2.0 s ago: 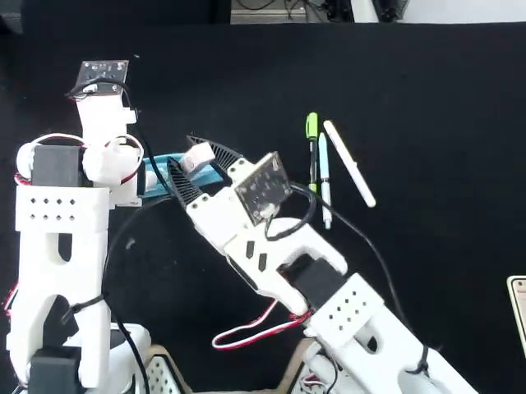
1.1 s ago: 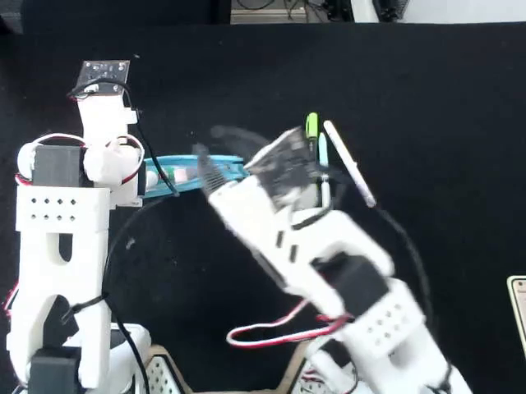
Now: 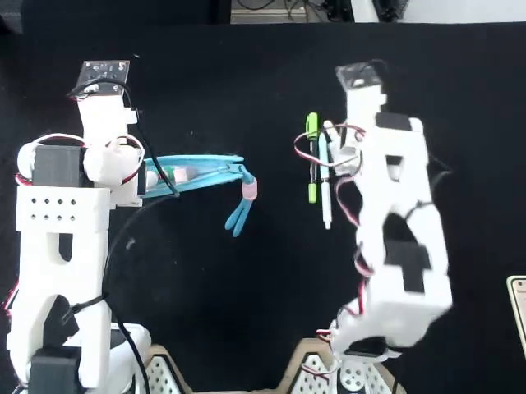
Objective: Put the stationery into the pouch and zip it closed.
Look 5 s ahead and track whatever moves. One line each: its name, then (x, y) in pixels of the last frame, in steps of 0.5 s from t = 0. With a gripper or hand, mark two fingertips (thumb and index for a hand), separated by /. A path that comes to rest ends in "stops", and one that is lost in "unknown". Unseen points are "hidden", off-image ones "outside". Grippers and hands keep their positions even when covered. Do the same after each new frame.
white pen: (349, 163) (354, 167) (384, 192) (401, 215) hidden hidden hidden hidden hidden hidden (299, 176)
right gripper: (337, 161)/(358, 151) (348, 166)/(360, 159) (379, 190)/(388, 186) (396, 214)/(406, 210) (399, 208)/(409, 204) (394, 197)/(404, 194) (396, 198)/(405, 195) (401, 200)/(410, 196) (406, 200)/(415, 197) (377, 173)/(388, 168) (286, 168)/(304, 158)

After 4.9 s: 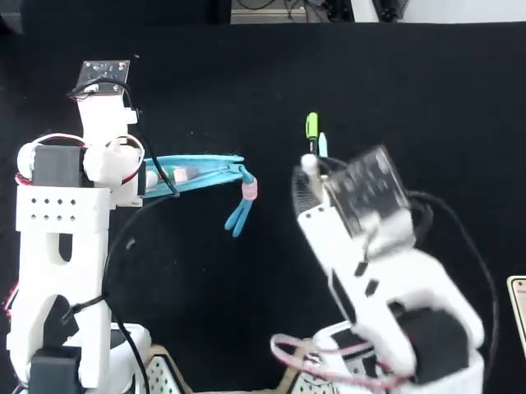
pink and white eraser: (185, 174) (185, 174) (185, 174) (189, 174) (196, 173) stops
white pen: (313, 176) (242, 175) (204, 175) (182, 176) stops
right gripper: (299, 167)/(317, 159) (236, 170)/(250, 153) (196, 176)/(211, 160) (178, 185)/(197, 163) (209, 184)/(232, 155) (250, 166)/(272, 146) (272, 155)/(293, 141) (293, 144)/(315, 137) (307, 139)/(326, 135) (309, 140)/(321, 137) (321, 124)/(330, 122)
human hand: outside outside outside outside outside outside outside outside (323, 392)/(309, 378) (316, 392)/(298, 368) outside

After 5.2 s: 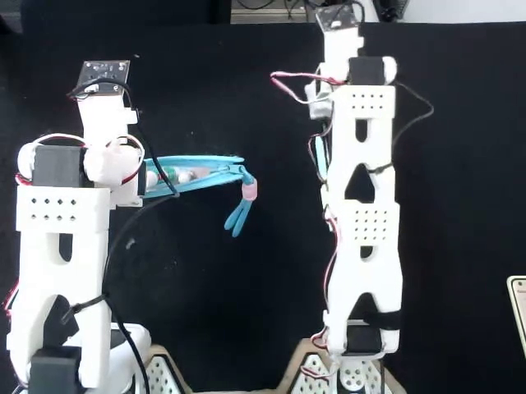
green and black marker: hidden (400, 138) hidden hidden (416, 227) (402, 218) (378, 203) (354, 188) (274, 188) (224, 185) (202, 178)
right gripper: (328, 113)/(337, 111) (397, 131)/(406, 131) (421, 181)/(430, 180) (421, 200)/(430, 198) (415, 212)/(424, 209) (397, 208)/(408, 203) (370, 194)/(384, 187) (343, 179)/(361, 170) (271, 185)/(290, 170) (224, 187)/(242, 170) (200, 182)/(217, 167)

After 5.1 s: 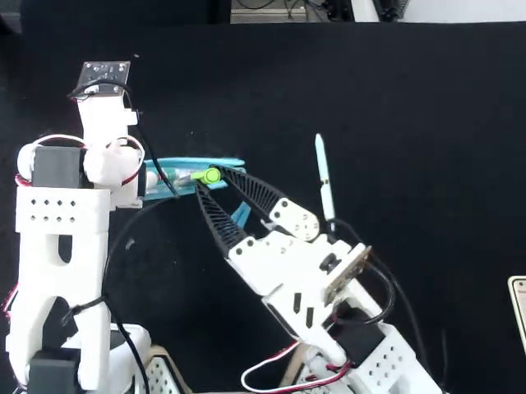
green and black marker: (197, 176) (175, 176) (163, 180) stops
light blue and white pen: (325, 182) (325, 182) (325, 182) (325, 182) (325, 182) (325, 182) (324, 182) (326, 179) (343, 182) (367, 192) (366, 243)
right gripper: (196, 181)/(212, 166) (170, 180)/(187, 165) (222, 167)/(237, 149) (311, 162)/(335, 145) (321, 157)/(344, 145) (314, 150)/(335, 143) (314, 148)/(327, 144) (315, 145)/(324, 142) (328, 149)/(338, 145) (348, 158)/(358, 154) (341, 217)/(350, 210)

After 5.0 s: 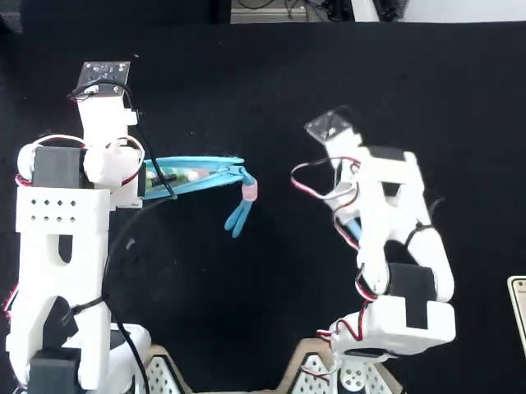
white pen: (192, 176) (192, 176) (192, 176) (192, 176) (192, 176) (192, 176) hidden hidden hidden (205, 173) (205, 174)
light blue and white pen: (366, 243) (364, 240) (363, 237) (343, 228) (296, 211) (242, 187) (212, 171) (194, 168) (181, 178) stops
right gripper: (341, 217)/(350, 210) (340, 214)/(349, 207) (339, 211)/(348, 204) (322, 203)/(333, 194) (283, 186)/(299, 173) (235, 162)/(255, 147) (204, 154)/(220, 139) (187, 163)/(202, 146) (194, 182)/(214, 161) (256, 163)/(281, 144) (243, 181)/(273, 159)

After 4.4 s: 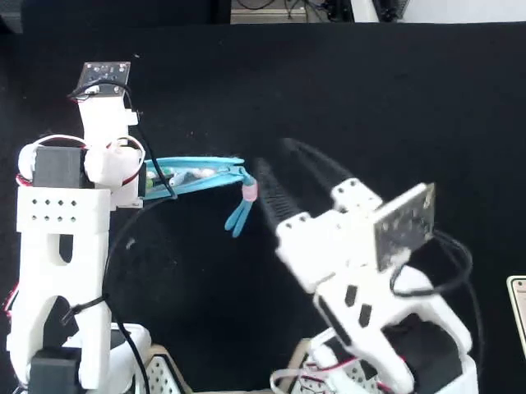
right gripper: (258, 159)/(283, 140) (245, 177)/(274, 156) (233, 195)/(266, 172) (230, 202)/(260, 180) (229, 207)/(255, 187) (229, 212)/(250, 193) (228, 210)/(246, 191) (229, 206)/(249, 185) (230, 203)/(259, 178) (231, 200)/(256, 178) (229, 198)/(245, 183)

